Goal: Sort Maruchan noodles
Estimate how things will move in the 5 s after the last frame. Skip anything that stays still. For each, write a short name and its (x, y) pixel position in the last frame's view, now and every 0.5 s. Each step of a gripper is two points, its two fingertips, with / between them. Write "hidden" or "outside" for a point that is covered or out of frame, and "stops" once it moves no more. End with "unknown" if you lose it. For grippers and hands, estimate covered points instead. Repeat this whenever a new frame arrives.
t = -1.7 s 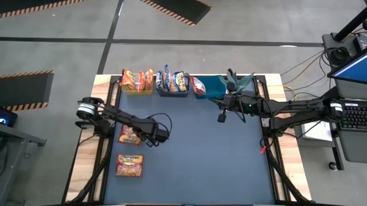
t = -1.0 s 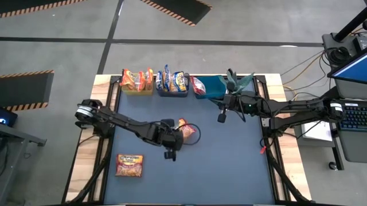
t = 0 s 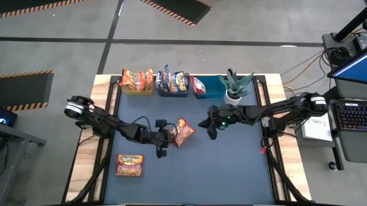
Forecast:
red Maruchan noodle packet: (182, 132) (180, 133) (179, 134) (178, 134) (177, 134) (178, 128) (180, 114) (198, 88) (205, 83) stops
robot's left gripper: (174, 136)/(175, 141) (172, 137)/(173, 140) (171, 137)/(171, 140) (171, 136)/(172, 139) (172, 136)/(172, 139) (167, 129)/(167, 132) (161, 112)/(161, 116) (153, 100)/(155, 103) stops
robot's right gripper: (199, 125)/(199, 125) (189, 128)/(192, 124) (184, 129)/(189, 123) (180, 133)/(183, 127) (181, 129)/(182, 128) (182, 126)/(182, 126) (184, 115)/(184, 115) (201, 80)/(201, 80) (212, 72)/(212, 72) (210, 77)/(210, 77) (205, 80)/(207, 78)

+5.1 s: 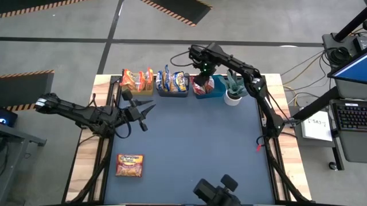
red Maruchan noodle packet: (205, 85) (213, 84) stops
red Maruchan noodle packet: (130, 165) (130, 165) (130, 165) (130, 165) (130, 165) (130, 165) (130, 165) (129, 165) (130, 165) (143, 156) (150, 150)
robot's left gripper: (153, 101)/(155, 104) (153, 101)/(155, 104) (154, 101)/(155, 105) (153, 104)/(155, 107) (156, 110)/(157, 112) (145, 162)/(145, 164) (131, 165)/(131, 168) (152, 150)/(152, 153) (130, 166)/(130, 169) (153, 143)/(153, 146) (140, 152)/(140, 155)
robot's right gripper: (206, 79)/(207, 77) (201, 77)/(202, 76) (189, 87)/(189, 86) (183, 117)/(183, 115) (183, 134)/(183, 132) (195, 130)/(195, 128) (199, 130)/(198, 129) stops

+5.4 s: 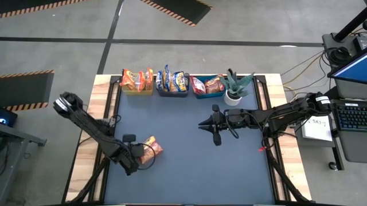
red Maruchan noodle packet: (149, 149) (161, 144) (161, 145) (162, 144) (162, 144) (162, 143) (161, 143) (161, 144) stops
robot's left gripper: (138, 153)/(138, 156) (151, 145)/(151, 148) (150, 152)/(150, 155) (152, 151)/(152, 154) (156, 146)/(156, 149) (156, 147)/(156, 150) (156, 147)/(156, 150) (156, 148)/(157, 151) (157, 149)/(157, 152) (156, 148)/(156, 153) (155, 139)/(155, 146)
robot's right gripper: (198, 127)/(198, 125) (198, 125)/(198, 124) (192, 122)/(192, 120) (177, 129)/(178, 126) (175, 137)/(179, 131) (172, 140)/(177, 134) (169, 140)/(173, 134) (162, 145)/(164, 139) (163, 144)/(165, 140) (164, 144)/(166, 141) (165, 142)/(166, 138)

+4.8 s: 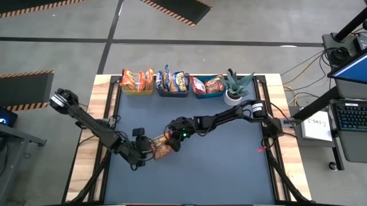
red Maruchan noodle packet: (161, 146) (160, 147) (160, 147) (161, 147) (162, 146) (162, 146) (162, 147) (169, 133) (182, 110) (194, 86) (203, 80)
robot's left gripper: (152, 144)/(153, 151) (155, 127)/(156, 133) (152, 142)/(152, 148) (151, 144)/(152, 151) (154, 145)/(154, 151) (155, 145)/(156, 151) (155, 144)/(155, 150) (152, 136)/(153, 142) (142, 107)/(146, 113) (134, 98)/(140, 104) (133, 98)/(139, 103)
robot's right gripper: (165, 143)/(166, 140) (166, 140)/(166, 138) (166, 140)/(167, 138) (165, 141)/(167, 137) (164, 143)/(167, 137) (162, 146)/(164, 139) (162, 145)/(163, 142) (162, 144)/(163, 142) (163, 139)/(164, 137) (186, 96)/(188, 93) (213, 69)/(215, 67)

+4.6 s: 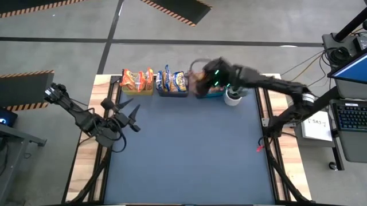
red Maruchan noodle packet: (197, 81) (205, 80) (210, 80) (210, 82) stops
robot's left gripper: (134, 98)/(139, 104) (133, 98)/(139, 103) (133, 98)/(139, 103) (133, 98)/(139, 103) (133, 98)/(139, 104) (133, 98)/(139, 104) (133, 98)/(139, 104) (133, 98)/(139, 104) (147, 119)/(149, 126) (147, 123)/(148, 126) (150, 123)/(150, 123)
robot's right gripper: (195, 84)/(198, 82) (211, 71)/(213, 70) (207, 79)/(209, 77) (208, 73)/(213, 69) (211, 74)/(212, 74) (214, 77)/(214, 77) (212, 70)/(213, 69) (213, 84)/(213, 83) (204, 86)/(204, 86) (203, 110)/(203, 110) (211, 114)/(211, 114)

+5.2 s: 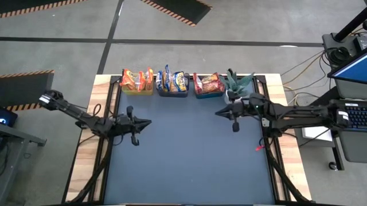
robot's left gripper: (151, 121)/(151, 121) (149, 118)/(149, 118) (142, 118)/(142, 118) (144, 124)/(144, 124) (141, 135)/(141, 135) (143, 131)/(143, 131) stops
robot's right gripper: (214, 113)/(214, 113) (220, 114)/(220, 114) (221, 115)/(221, 115) (224, 112)/(224, 112) (228, 112)/(228, 112) stops

